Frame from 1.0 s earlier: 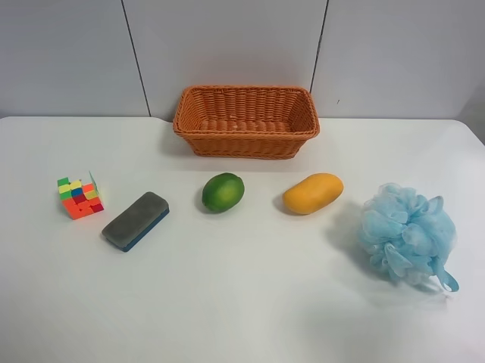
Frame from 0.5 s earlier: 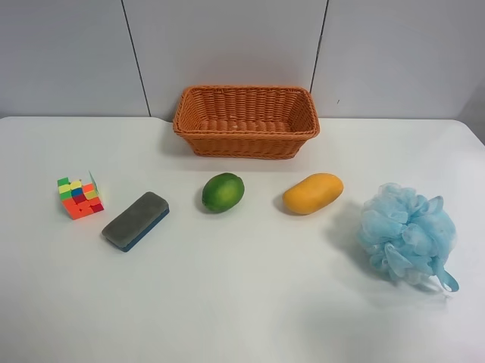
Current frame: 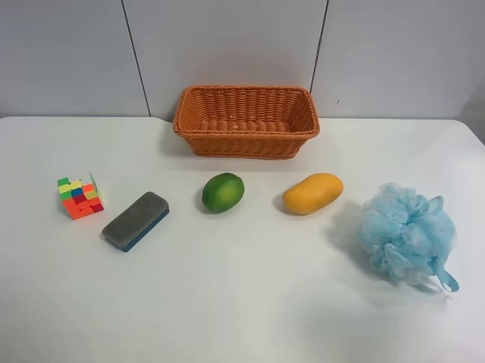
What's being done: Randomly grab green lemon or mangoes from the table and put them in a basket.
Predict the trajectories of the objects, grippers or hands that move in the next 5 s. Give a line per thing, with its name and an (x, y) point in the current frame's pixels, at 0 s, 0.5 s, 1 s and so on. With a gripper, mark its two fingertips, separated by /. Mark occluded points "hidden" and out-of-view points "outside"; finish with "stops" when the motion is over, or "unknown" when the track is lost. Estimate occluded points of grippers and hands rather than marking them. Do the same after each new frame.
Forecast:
yellow mango: (313, 194) (313, 194) (313, 194) (313, 194) (313, 194) (313, 194) (313, 194) (310, 194) (305, 192) (308, 178) (315, 136)
black robot gripper: outside outside outside (359, 142)/(364, 112) (331, 191)/(331, 161) (322, 205)/(322, 176) (316, 215)/(318, 185) (313, 219)/(315, 190) (313, 213)/(315, 187) (317, 201)/(319, 174) (322, 163)/(328, 134)

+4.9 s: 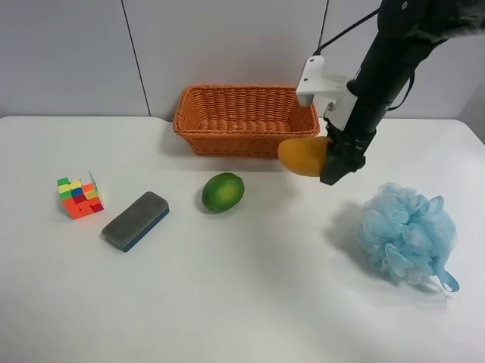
yellow mango: (315, 157) (311, 83) (292, 71) (281, 98) (268, 119) (259, 126) stops
black robot gripper: (325, 183)/(329, 154) (309, 112)/(321, 85) (287, 96)/(303, 73) (274, 116)/(290, 97) (265, 127)/(285, 107) (278, 103)/(317, 82) (336, 67)/(390, 41) (436, 141)/(474, 113) outside outside outside

